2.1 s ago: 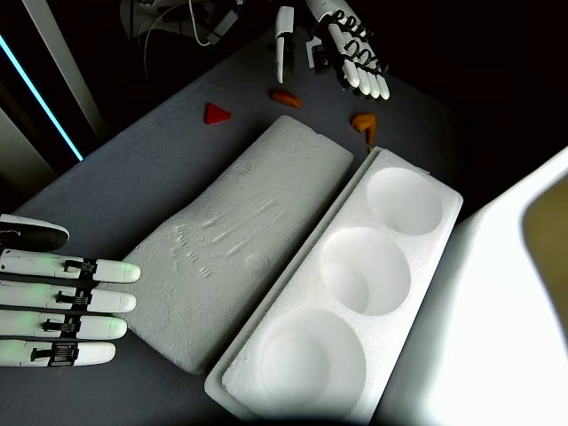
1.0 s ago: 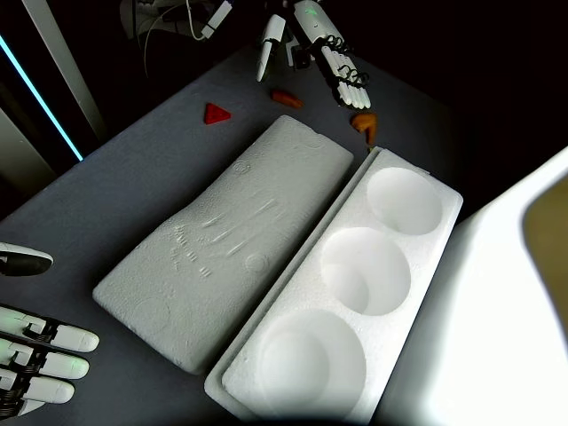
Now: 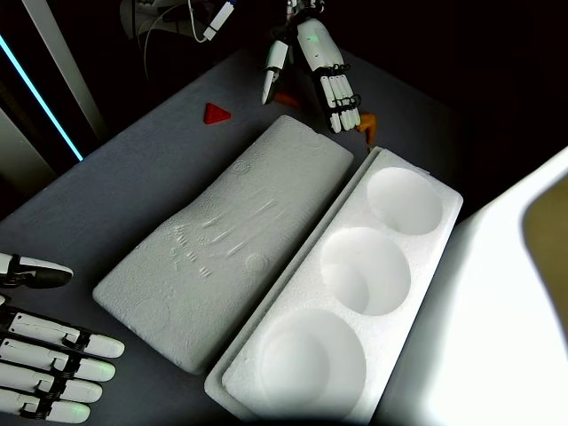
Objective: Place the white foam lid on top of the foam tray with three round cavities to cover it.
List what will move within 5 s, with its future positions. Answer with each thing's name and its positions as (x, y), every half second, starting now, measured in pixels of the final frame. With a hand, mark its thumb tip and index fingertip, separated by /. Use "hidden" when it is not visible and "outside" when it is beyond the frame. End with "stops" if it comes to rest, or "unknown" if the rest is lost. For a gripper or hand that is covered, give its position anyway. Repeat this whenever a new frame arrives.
white foam lid: (228, 243) (228, 243) (228, 243) (228, 243) (227, 242) (227, 240) (229, 233) (239, 232) (283, 254) (326, 274) (346, 282)
left robot hand: (73, 274)/(124, 349) (88, 280)/(138, 355) (98, 283)/(150, 358) (105, 285)/(158, 359) (105, 281)/(159, 359) (101, 275)/(155, 360) (84, 265)/(138, 369) (79, 263)/(134, 385) (121, 292)/(182, 424) (170, 323)/(217, 424) (200, 332)/(246, 424)
right robot hand: (264, 104)/(337, 132) (267, 111)/(338, 140) (267, 117)/(337, 144) (264, 122)/(335, 148) (263, 119)/(335, 144) (264, 112)/(341, 133) (273, 90)/(362, 98) (286, 76)/(386, 73) (316, 93)/(420, 82) (343, 116)/(446, 106) (356, 129)/(451, 119)

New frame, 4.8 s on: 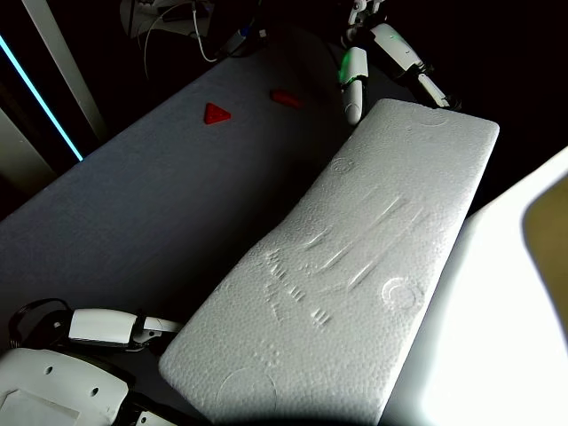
white foam lid: (342, 280) (353, 285) (359, 289) (356, 288) (352, 286) (350, 286) (350, 286) (351, 287) (346, 284) (346, 285) (355, 293)
left robot hand: (193, 331)/(238, 424) (211, 335)/(257, 424) (215, 336)/(261, 424) (211, 336)/(258, 424) (207, 337)/(254, 424) (202, 341)/(249, 424) (196, 349)/(242, 424) (191, 356)/(234, 424) (181, 341)/(230, 424) (177, 333)/(230, 424) (184, 344)/(231, 424)
right robot hand: (353, 124)/(451, 114) (360, 136)/(452, 126) (361, 142)/(451, 130) (357, 139)/(448, 129) (352, 137)/(445, 128) (349, 137)/(443, 127) (349, 137)/(442, 126) (344, 136)/(437, 125) (338, 133)/(431, 122) (336, 133)/(429, 121) (339, 136)/(433, 123)

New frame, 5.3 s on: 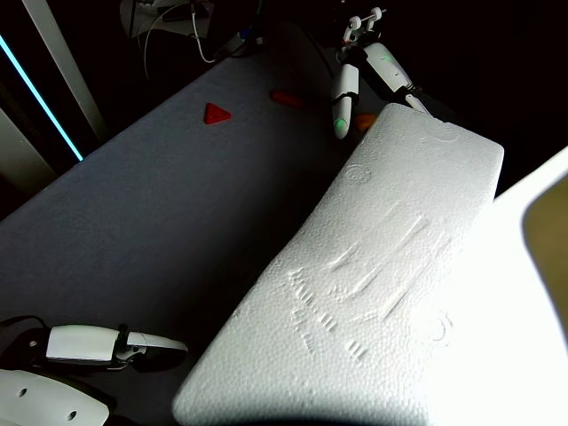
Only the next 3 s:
white foam lid: (361, 297) (369, 296) stops
left robot hand: (188, 350)/(233, 424) (196, 346)/(247, 424) (200, 348)/(250, 424) (196, 343)/(247, 424) (193, 337)/(244, 424) (182, 333)/(235, 424) (140, 331)/(201, 424)
right robot hand: (341, 138)/(435, 124) (347, 137)/(440, 120) (348, 142)/(434, 123) (346, 139)/(431, 123) (343, 136)/(429, 122) (339, 131)/(425, 119) (328, 119)/(416, 108)

